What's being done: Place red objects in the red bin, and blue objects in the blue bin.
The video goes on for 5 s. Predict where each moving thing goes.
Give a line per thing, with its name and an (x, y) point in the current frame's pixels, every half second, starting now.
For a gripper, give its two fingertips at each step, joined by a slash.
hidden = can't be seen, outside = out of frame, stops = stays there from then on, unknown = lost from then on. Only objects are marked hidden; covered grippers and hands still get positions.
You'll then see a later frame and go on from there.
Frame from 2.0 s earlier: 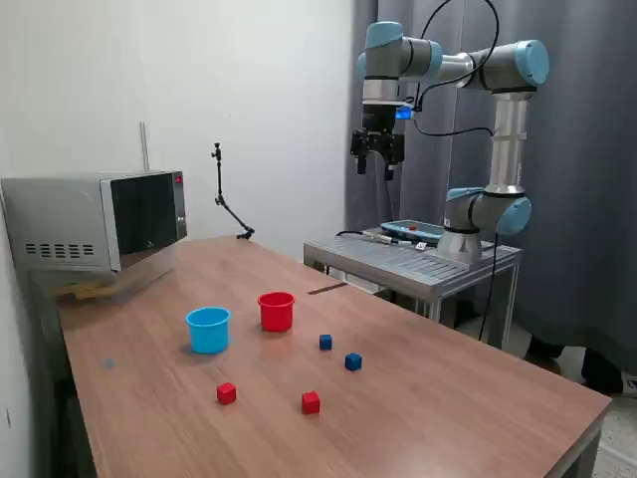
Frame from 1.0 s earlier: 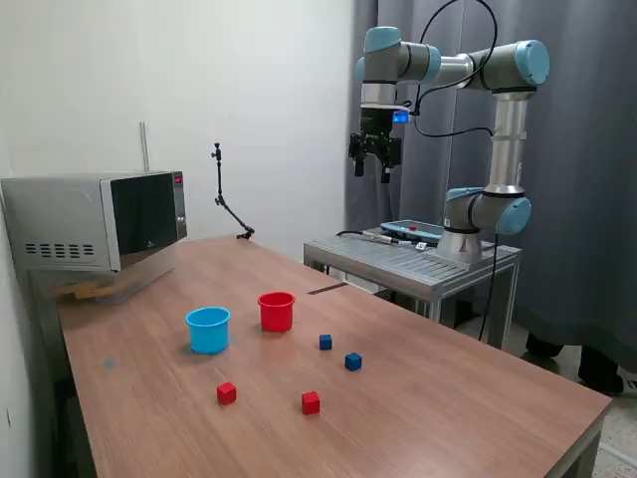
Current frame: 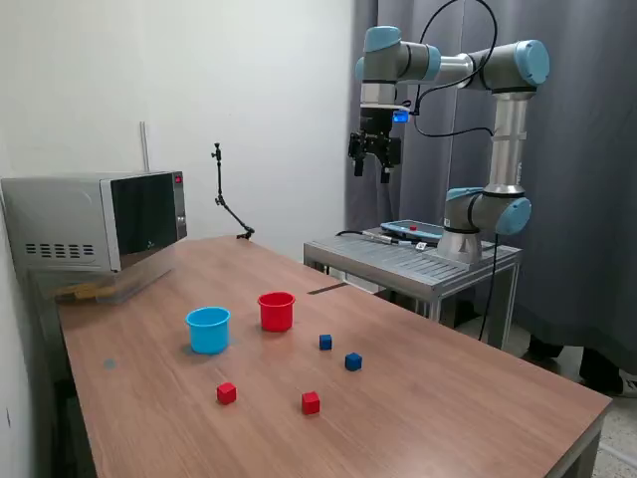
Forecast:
gripper: (360, 176)/(384, 182) (358, 174)/(382, 180) (358, 175)/(382, 181) (358, 175)/(383, 181) (358, 174)/(382, 180) (357, 173)/(381, 179) (348, 191)/(367, 198) (335, 234)/(352, 245) (342, 278)/(364, 290) (344, 305)/(365, 320) (334, 313)/(346, 331)

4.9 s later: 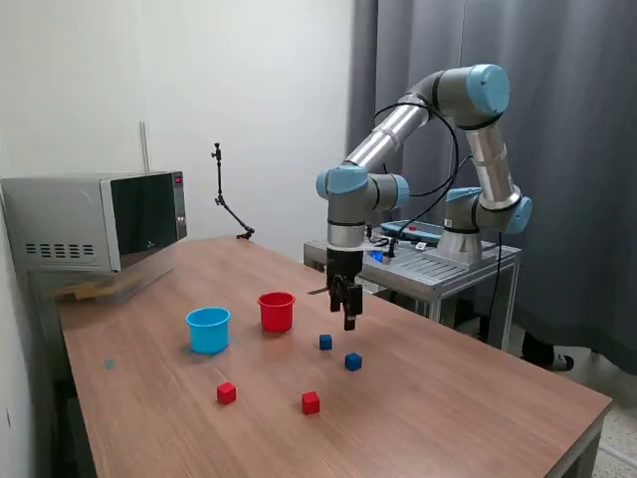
small blue cube: (325, 342) (325, 342) (325, 342) (325, 342) (325, 342) (325, 342) (325, 342) (325, 342) (325, 342) (325, 343) (312, 320)
gripper: (336, 312)/(349, 329) (331, 316)/(340, 334) (332, 317)/(341, 335) (332, 326)/(345, 344) (328, 330)/(342, 347) (323, 331)/(336, 348) (324, 336)/(337, 353) (323, 335)/(336, 353) (322, 335)/(334, 352) (328, 348)/(328, 348) (312, 322)/(312, 322)

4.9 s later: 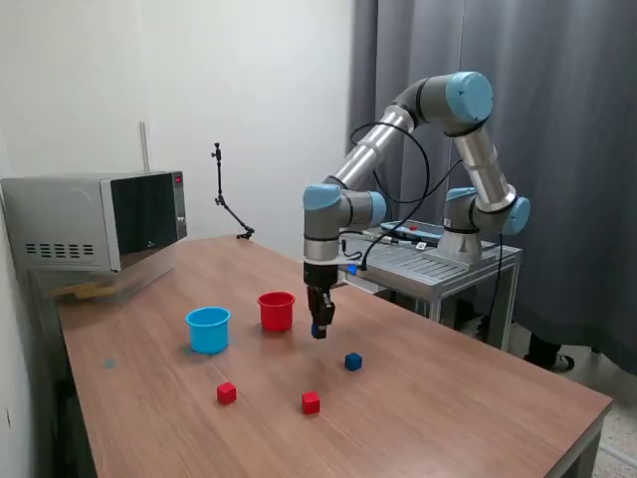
small blue cube: (317, 330) (292, 284) (268, 277) (243, 275) (225, 281) (216, 290) (214, 298) (215, 301) (216, 303) hidden hidden
gripper: (318, 333)/(318, 333) (293, 285)/(293, 285) (267, 282)/(267, 282) (244, 282)/(244, 282) (224, 287)/(224, 287) (216, 297)/(216, 297) (215, 304)/(215, 304) (217, 308)/(217, 308) (218, 309)/(218, 309) (217, 310)/(217, 310) (217, 301)/(228, 314)

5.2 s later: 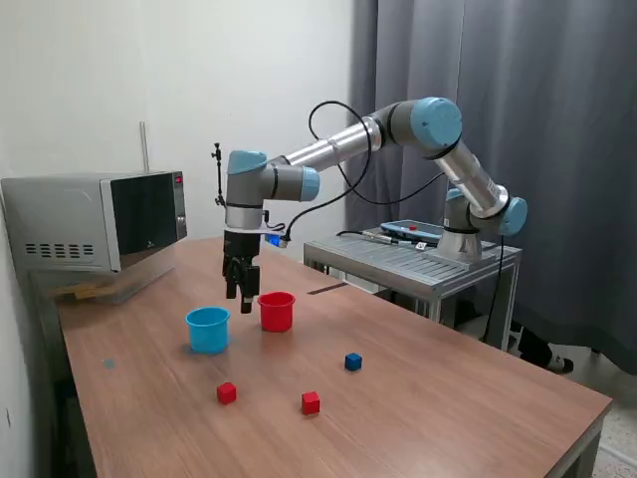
gripper: (231, 299)/(245, 312) (311, 298)/(333, 311) (378, 311)/(408, 326) (401, 330)/(435, 343) (384, 340)/(419, 351) (362, 348)/(397, 357) (349, 345)/(380, 359) (340, 339)/(369, 356) (340, 342)/(368, 359) (344, 348)/(372, 364) (345, 350)/(374, 366)

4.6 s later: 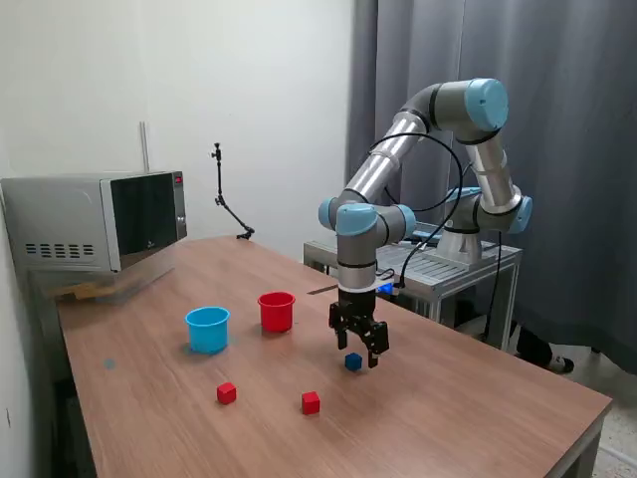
small blue cube: (353, 361) (353, 361) (354, 362) (346, 354) (316, 324) (272, 283) (248, 282) (231, 291) (221, 300) (216, 305) (214, 304)
gripper: (344, 349)/(372, 365) (345, 350)/(374, 366) (359, 364)/(359, 364) (355, 361)/(355, 361) (324, 321)/(324, 321) (274, 282)/(274, 282) (244, 285)/(244, 285) (233, 296)/(233, 296) (224, 305)/(224, 305) (220, 308)/(220, 308) (218, 308)/(218, 308)

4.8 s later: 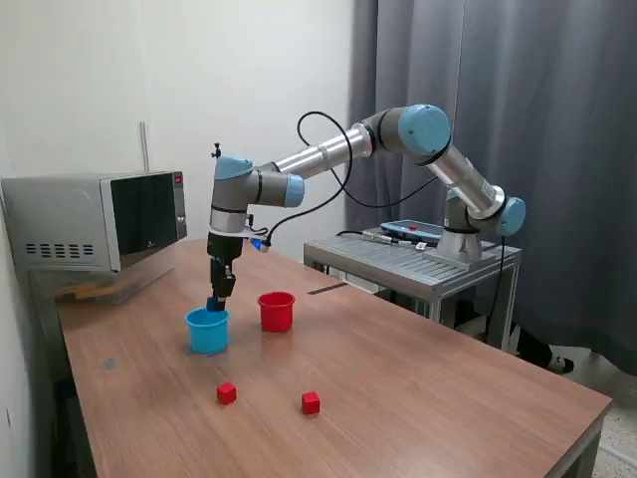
gripper: (218, 307)/(218, 307) (217, 308)/(217, 308) (217, 308)/(217, 308) (216, 308)/(216, 308) (215, 307)/(215, 307) (212, 296)/(221, 310) (226, 305)/(239, 321) (284, 329)/(303, 350) (319, 340)/(329, 364) (346, 362)/(372, 388) (345, 367)/(380, 388)

